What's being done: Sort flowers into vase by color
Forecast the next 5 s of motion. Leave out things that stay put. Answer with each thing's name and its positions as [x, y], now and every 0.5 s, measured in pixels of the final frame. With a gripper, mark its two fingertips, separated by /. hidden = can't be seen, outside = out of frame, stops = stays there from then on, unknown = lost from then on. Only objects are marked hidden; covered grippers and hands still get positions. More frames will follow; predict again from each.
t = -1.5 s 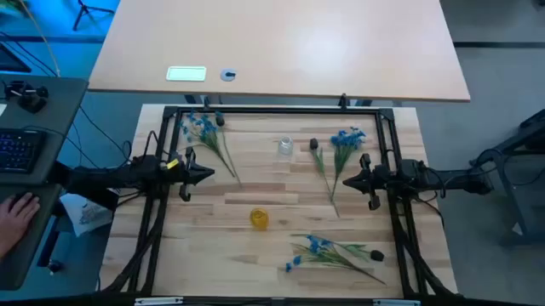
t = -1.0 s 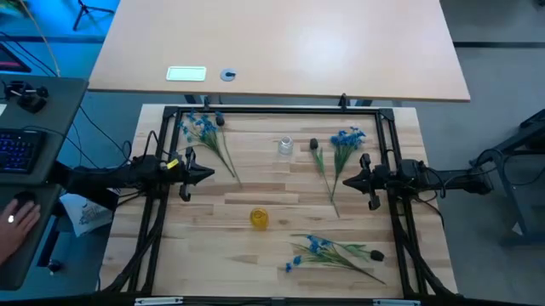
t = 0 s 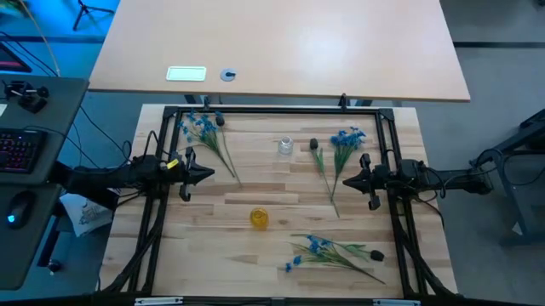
black tulip with bare stem: [227, 148] [227, 148] [227, 148] [227, 148] [227, 148] [227, 148] [227, 148] [230, 143] [246, 139] [254, 166] [250, 181]
robot's left gripper: [214, 172]/[214, 172] [214, 172]/[214, 172] [214, 172]/[214, 172] [206, 145]/[206, 145] [229, 140]/[232, 142] [216, 129]/[225, 131] [220, 135]/[229, 135] [225, 136]/[226, 136] [249, 105]/[250, 105] [258, 155]/[258, 155] [253, 175]/[253, 175]

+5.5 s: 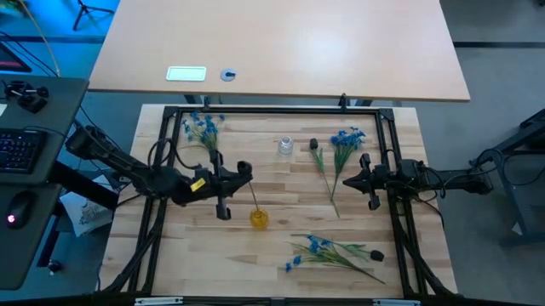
black tulip with bare stem: [250, 184] [253, 188] [255, 195] [252, 204] [254, 188] [247, 186] stops
robot's left gripper: [252, 176]/[252, 176] [256, 182]/[256, 182] [259, 188]/[259, 190] [245, 193]/[245, 206] [213, 175]/[211, 187] [227, 165]/[226, 173] [231, 116]/[230, 123] [232, 107]/[238, 113] [230, 119]/[232, 123] [214, 122]/[214, 125] [213, 121]/[214, 124]
robot's right gripper: [343, 183]/[343, 183] [343, 183]/[343, 183] [343, 183]/[343, 183] [343, 183]/[343, 183] [343, 183]/[343, 183] [343, 183]/[343, 183] [345, 171]/[345, 171] [358, 138]/[358, 138] [329, 167]/[329, 167] [317, 173]/[325, 170] [315, 173]/[325, 169]

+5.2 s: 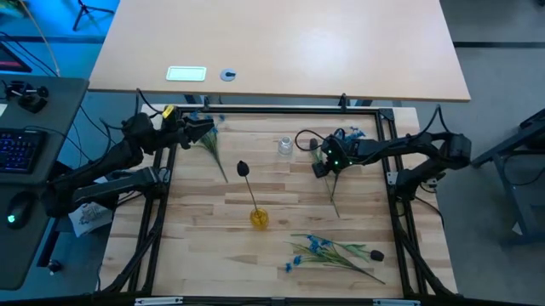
black tulip with green leaves: [322, 171] [307, 150] [296, 168] [280, 180] [264, 179] [262, 177] [261, 185] [264, 194] stops
robot's right gripper: [317, 171]/[325, 168] [305, 152]/[305, 152] [284, 185]/[284, 185] [270, 187]/[270, 187] [259, 186]/[259, 186] [259, 186]/[259, 186] [257, 186]/[255, 182] [277, 196]/[272, 181] [316, 207]/[312, 194] [351, 244]/[351, 231] [349, 251]/[349, 237]

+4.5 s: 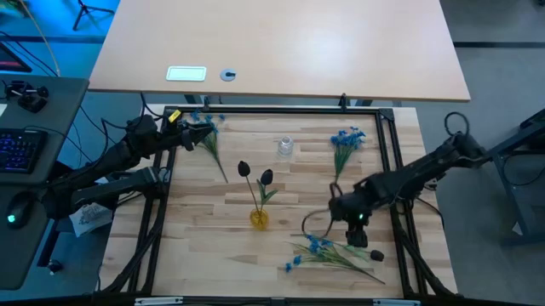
black tulip with green leaves: [345, 247] [345, 247] [347, 238] [354, 217] [313, 168] [296, 118] [286, 112] [277, 117] [272, 122] [269, 115] [242, 78]
robot's left gripper: [210, 125]/[213, 128] [210, 125]/[213, 128] [209, 125]/[213, 128] [201, 105]/[200, 109] [203, 98]/[200, 99] [239, 102]/[236, 102] [258, 122]/[255, 115] [274, 133]/[272, 125] [275, 128]/[274, 122] [275, 125]/[275, 125] [248, 86]/[248, 86]
robot's right gripper: [351, 244]/[351, 231] [349, 251]/[349, 237] [345, 246]/[347, 238] [352, 218]/[352, 218] [305, 160]/[305, 160] [286, 115]/[286, 115] [279, 108]/[279, 108] [275, 112]/[275, 112] [273, 117]/[273, 117] [272, 119]/[272, 117] [274, 110]/[280, 93]

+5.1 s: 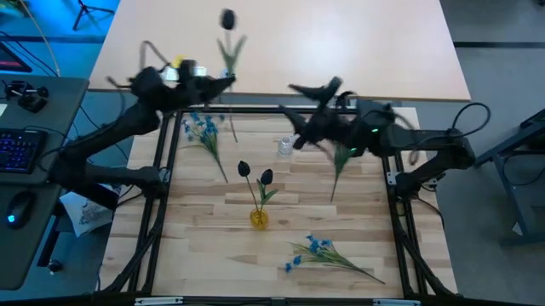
black tulip with green leaves: [230, 66] [219, 118] [232, 150] [244, 182] [239, 183] [240, 191] [246, 197] [248, 198] [250, 200] [246, 211] [239, 213]
robot's left gripper: [236, 80]/[236, 80] [226, 132]/[226, 132] [224, 166]/[224, 166] [250, 195]/[250, 195] [253, 193]/[253, 193] [250, 193]/[250, 193] [256, 204]/[256, 204] [260, 200]/[260, 200] [262, 199]/[262, 206] [247, 199]/[245, 214] [224, 176]/[222, 188]
robot's right gripper: [281, 105]/[290, 86] [305, 94]/[316, 77] [307, 116]/[315, 100] [315, 150]/[318, 133] [315, 150]/[319, 134] [313, 145]/[318, 130] [311, 149]/[316, 134] [311, 149]/[316, 134] [311, 149]/[315, 134] [308, 145]/[313, 130] [312, 144]/[318, 131]

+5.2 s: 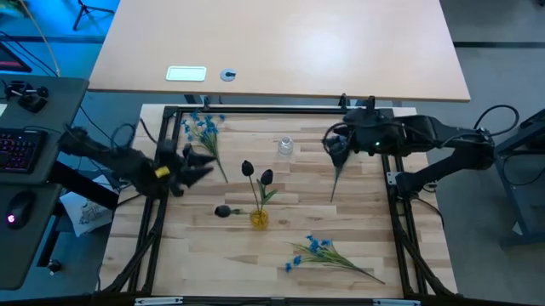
blue flower sprig: [344, 155] [344, 154] [341, 153] [337, 152] [337, 152] [318, 131] [292, 101] [293, 93] [293, 93] [294, 102] [302, 121]
robot's left gripper: [216, 159]/[214, 168] [229, 138]/[231, 146] [220, 108]/[225, 110] [218, 102]/[223, 103] [217, 100]/[222, 102] [201, 90]/[205, 94] [200, 84]/[203, 87] stops
robot's right gripper: [323, 140]/[333, 131] [338, 168]/[351, 167] [333, 164]/[345, 166] [327, 164]/[339, 167] [327, 163]/[338, 167] [327, 153]/[328, 153] [288, 116]/[288, 116] [286, 107]/[286, 107] [284, 115]/[284, 115] [289, 119]/[291, 116] [301, 131]/[308, 120]

